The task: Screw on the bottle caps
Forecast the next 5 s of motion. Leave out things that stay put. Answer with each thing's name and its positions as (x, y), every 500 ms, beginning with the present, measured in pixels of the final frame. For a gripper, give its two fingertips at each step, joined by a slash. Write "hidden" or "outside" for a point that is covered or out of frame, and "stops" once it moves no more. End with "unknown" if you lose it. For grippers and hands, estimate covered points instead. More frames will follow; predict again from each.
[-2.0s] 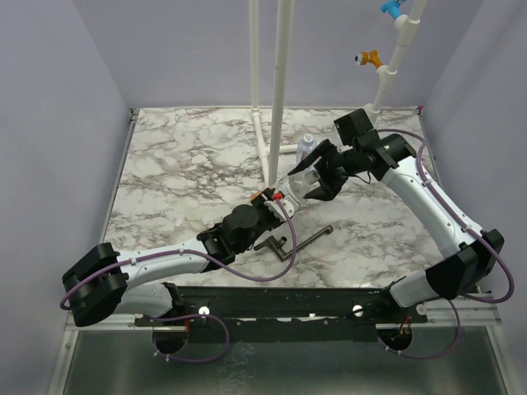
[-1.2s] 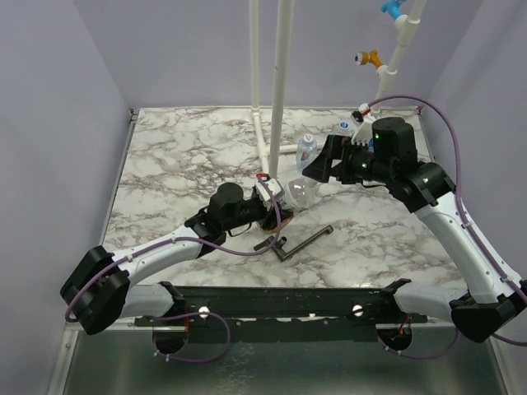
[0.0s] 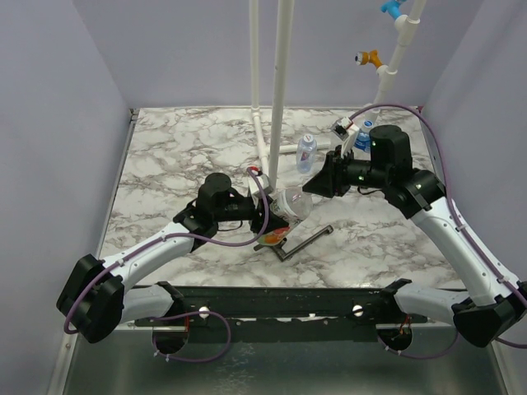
clear bottle with orange label: (284, 216) (287, 204) (286, 197) (285, 190) (273, 195) (270, 214) (271, 221) (271, 221) (271, 220) (271, 219) (267, 213)
robot's left gripper: (284, 210)/(288, 222) (282, 198)/(290, 209) (278, 193)/(288, 204) (282, 187)/(292, 197) (270, 187)/(278, 199) (270, 214)/(275, 227) (271, 217)/(275, 229) (271, 217)/(275, 229) (272, 215)/(277, 227) (273, 213)/(280, 224) (263, 210)/(273, 220)
robot's right gripper: (305, 186)/(309, 183) (307, 176)/(313, 176) (310, 175)/(316, 179) (301, 170)/(320, 184) (309, 175)/(329, 171) (299, 187)/(310, 177) (291, 191)/(299, 182) (292, 192)/(301, 184) (293, 190)/(297, 186) (295, 187)/(301, 187) (294, 190)/(300, 193)

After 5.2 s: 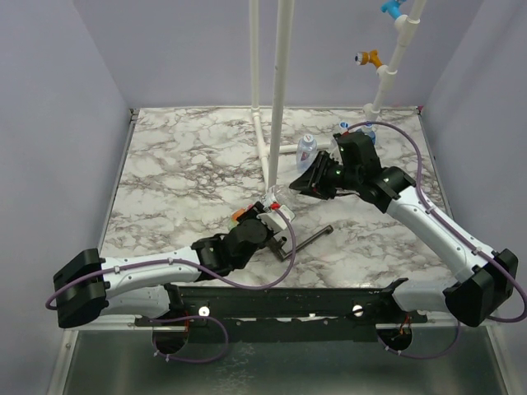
clear bottle with orange label: (263, 208) (269, 205) (270, 229) (270, 233) (270, 235) (268, 227) (266, 217) (272, 215) (275, 221) (275, 228) (276, 235)
robot's left gripper: (260, 207)/(270, 217) (264, 203)/(273, 214) (270, 226)/(274, 239) (271, 231)/(274, 244) (273, 232)/(275, 244) (269, 223)/(274, 234) (259, 212)/(268, 223) (265, 207)/(274, 219) (269, 211)/(276, 224) (277, 228)/(280, 241) (279, 232)/(281, 244)
robot's right gripper: (292, 187)/(298, 191) (293, 169)/(316, 174) (291, 194)/(304, 184) (290, 207)/(297, 198) (293, 207)/(296, 202) (291, 198)/(295, 196) (290, 193)/(296, 195) (287, 183)/(304, 191) (300, 177)/(321, 177) (299, 200)/(314, 186) (298, 207)/(307, 195)

